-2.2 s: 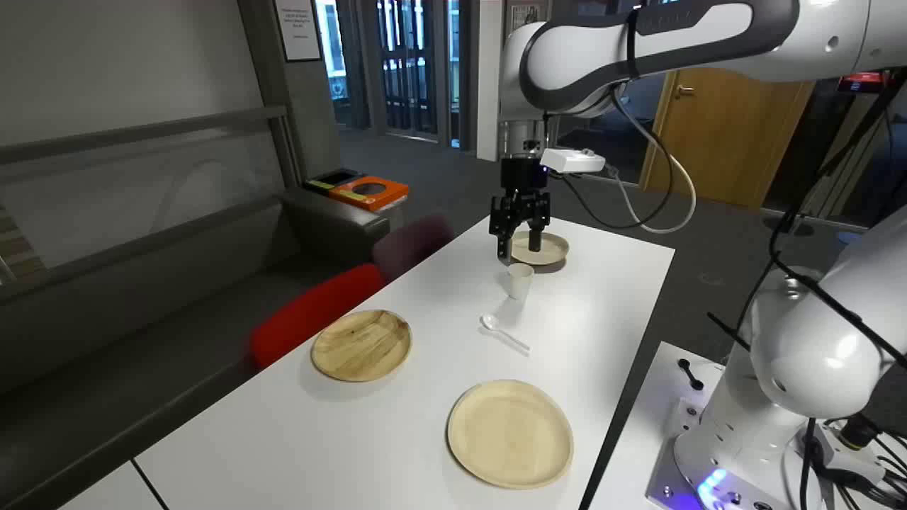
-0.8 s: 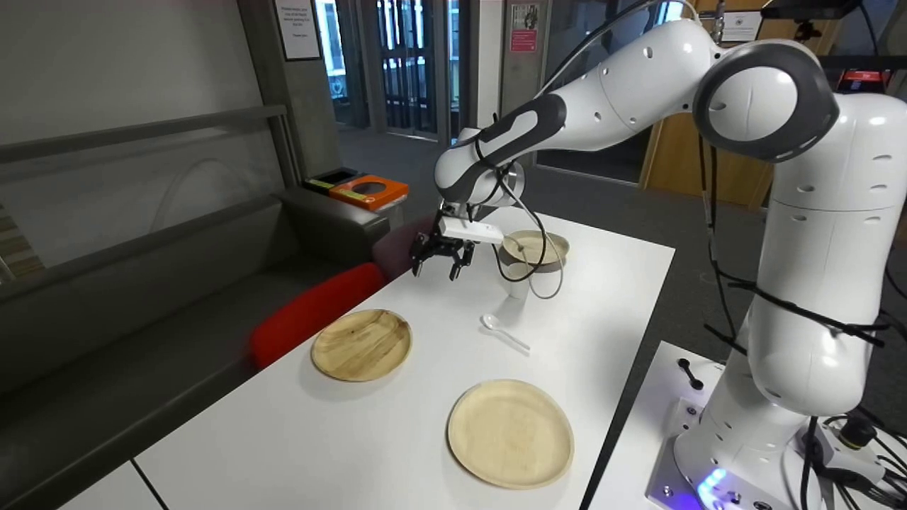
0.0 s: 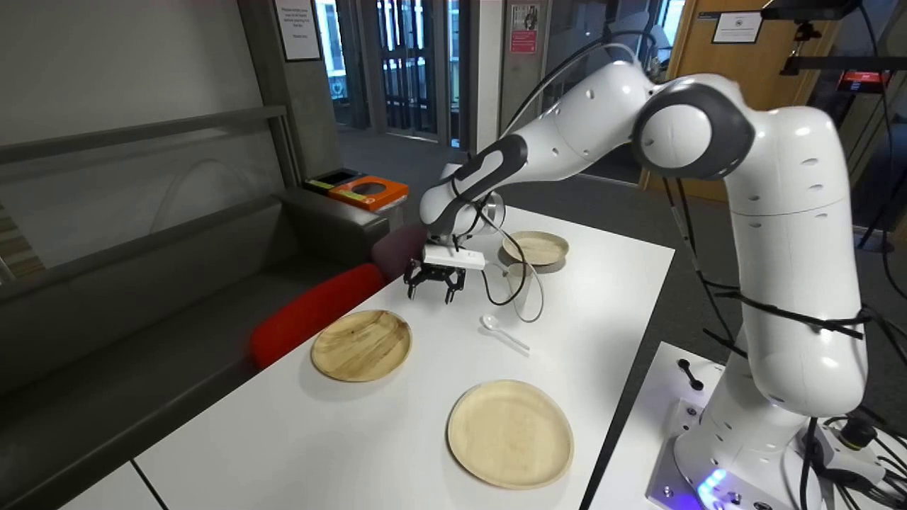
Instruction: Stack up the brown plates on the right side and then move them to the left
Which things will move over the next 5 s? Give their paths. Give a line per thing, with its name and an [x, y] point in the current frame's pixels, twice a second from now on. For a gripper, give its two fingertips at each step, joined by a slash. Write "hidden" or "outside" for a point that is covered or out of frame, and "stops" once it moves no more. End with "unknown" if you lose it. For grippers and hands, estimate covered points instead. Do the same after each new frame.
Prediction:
brown wood-grain plate: [361, 346] [361, 346] [357, 347] [354, 346] [375, 313] [396, 280] [424, 253] [473, 246] [521, 239] [524, 238] [534, 236]
gripper: [447, 301]/[414, 298] [433, 330]/[402, 327] [414, 324]/[387, 320] [400, 325]/[391, 324] [394, 320]/[392, 320] [412, 277]/[410, 276] [468, 242]/[466, 241] [537, 233]/[536, 232] [564, 235]/[563, 234] [538, 242]/[537, 240] [543, 240]/[542, 238]

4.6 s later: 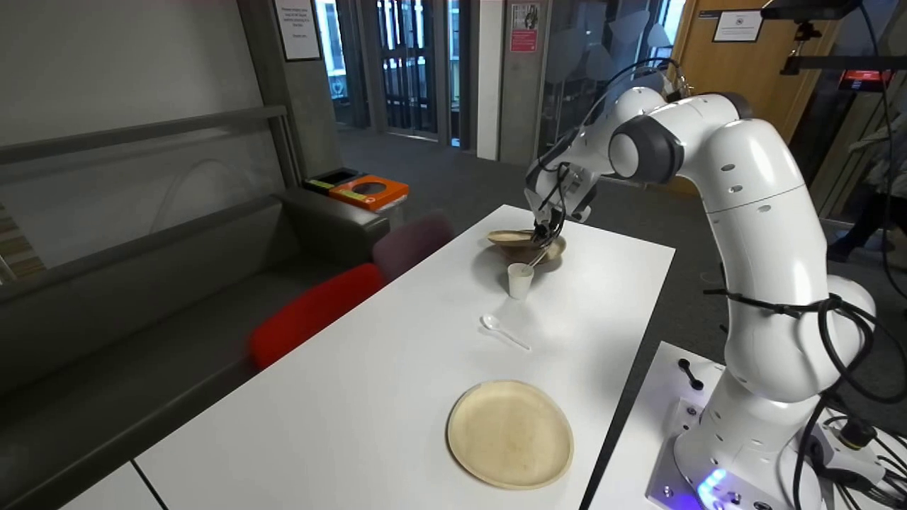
gripper: [535, 242]/[534, 240] [547, 239]/[546, 237] [550, 243]/[549, 230] [520, 251]/[513, 232] [483, 276]/[466, 256] [459, 325]/[434, 307] [462, 324]/[438, 307] [511, 344]/[481, 334] [519, 368]/[490, 359] [519, 397]/[493, 385] [521, 400]/[496, 387]

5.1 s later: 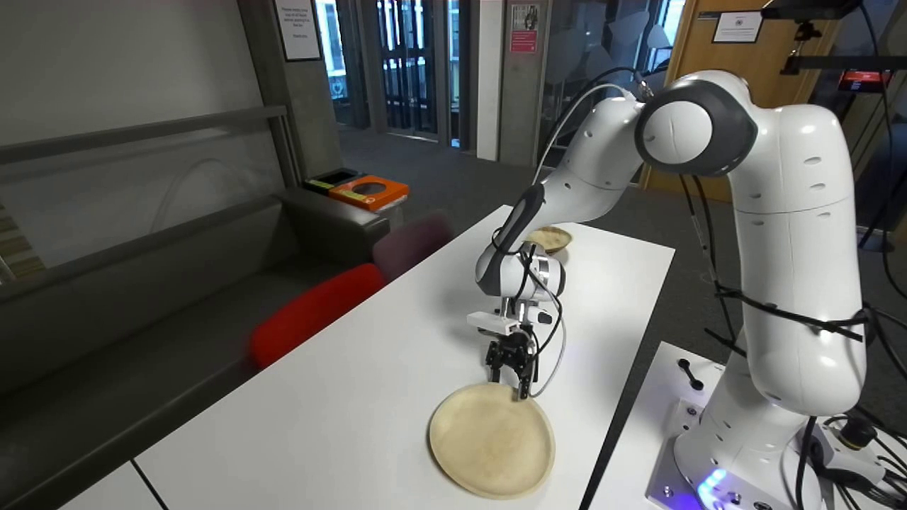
light beige plate: [492, 441] [495, 439] [538, 426] [523, 369] [518, 286] [546, 230] [552, 222] [562, 220] [568, 213] [571, 236] [571, 254]
gripper: [522, 400]/[496, 387] [518, 404]/[501, 396] [509, 392]/[505, 390] [497, 329]/[495, 328] [501, 248]/[500, 246] [542, 192]/[541, 190] [548, 182]/[547, 180] [543, 201]/[542, 199] [548, 176]/[547, 174] [544, 227]/[543, 226] [559, 212]/[558, 210]

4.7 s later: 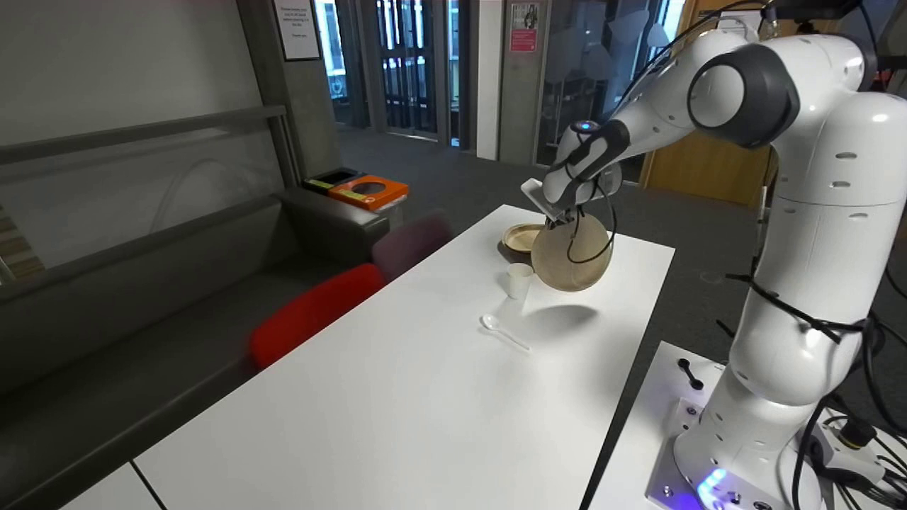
light beige plate: [571, 252] [571, 255] [570, 258] [574, 257] [590, 225] [592, 195] [582, 193] [571, 199] [560, 206] [550, 213] [542, 222]
gripper: [550, 228]/[549, 226] [568, 201]/[567, 199] [575, 214]/[574, 213] [578, 244]/[578, 243] [613, 204]/[613, 203] [612, 172]/[613, 171] [608, 171]/[610, 171] [595, 175]/[596, 175] [590, 208]/[592, 209] [584, 212]/[585, 213] [567, 218]/[568, 219]

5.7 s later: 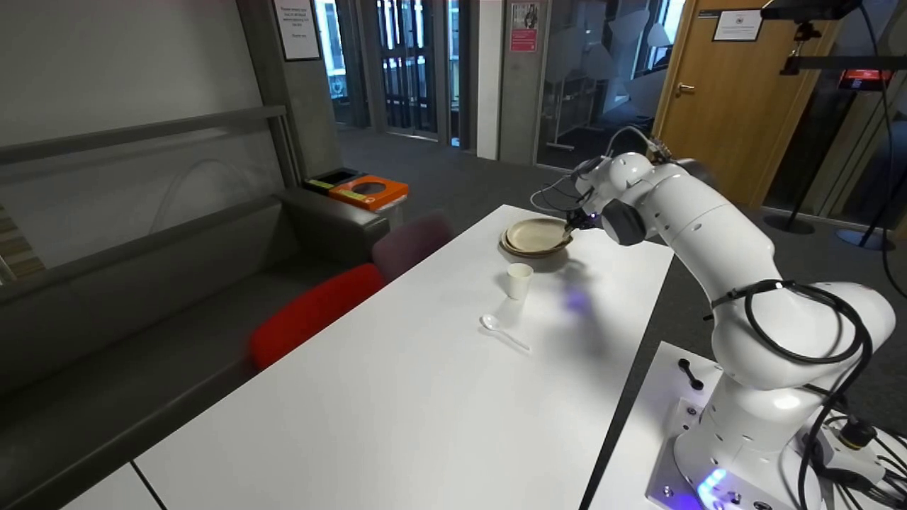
brown wood-grain plate: [536, 239] [536, 239] [536, 239] [536, 239] [536, 239] [536, 239] [536, 240] [536, 243] [541, 248] [558, 253] [573, 252]
light beige plate: [539, 234] [537, 235] [537, 235] [537, 235] [537, 235] [537, 235] [537, 236] [536, 238] [541, 243] [558, 247] [573, 246]
tan brown plate: [533, 245] [533, 245] [533, 245] [533, 245] [533, 245] [533, 245] [533, 245] [534, 248] [539, 253] [556, 257] [571, 256]
gripper: [567, 230]/[569, 231] [559, 211]/[571, 215] [572, 165]/[588, 167] [563, 189]/[575, 184] [560, 211]/[567, 200] [559, 214]/[565, 203] [550, 238]/[556, 225] [544, 262]/[548, 249] [558, 267]/[556, 255] [584, 266]/[575, 255] [600, 256]/[584, 246]

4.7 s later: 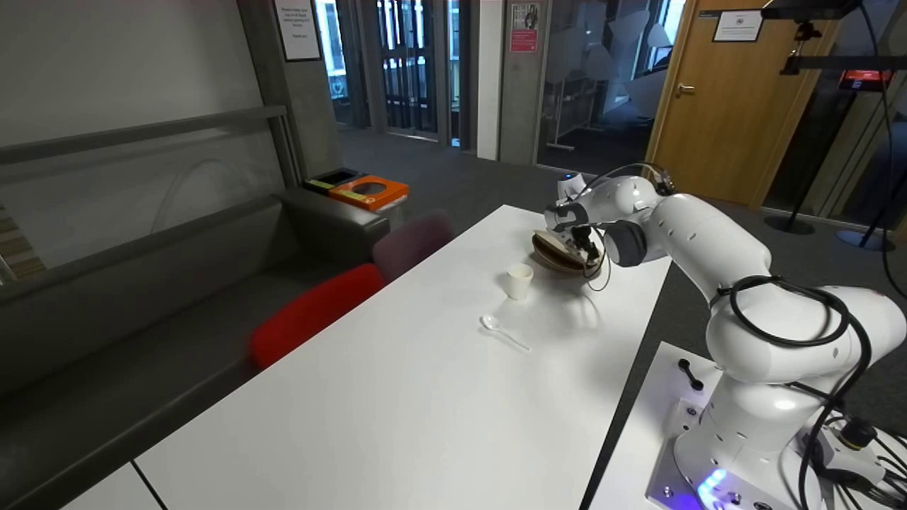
brown wood-grain plate: [565, 254] [575, 251] [575, 251] [579, 247] [583, 244] [585, 245] [585, 246] [579, 252] [573, 258] [575, 272] [577, 288]
light beige plate: [565, 248] [575, 245] [575, 245] [579, 242] [583, 240] [585, 241] [585, 242] [579, 248] [573, 254] [575, 268] [578, 283]
tan brown plate: [564, 258] [574, 255] [574, 255] [578, 252] [582, 248] [583, 249] [584, 251] [578, 257] [572, 263] [573, 277] [576, 293]
gripper: [594, 263]/[582, 253] [599, 254]/[581, 244] [599, 254]/[580, 244] [607, 240]/[590, 226] [613, 238]/[597, 224] [605, 246]/[589, 232] [605, 257]/[586, 244] [604, 265]/[582, 257] [593, 265]/[570, 260] [589, 272]/[566, 271] [594, 279]/[571, 284]

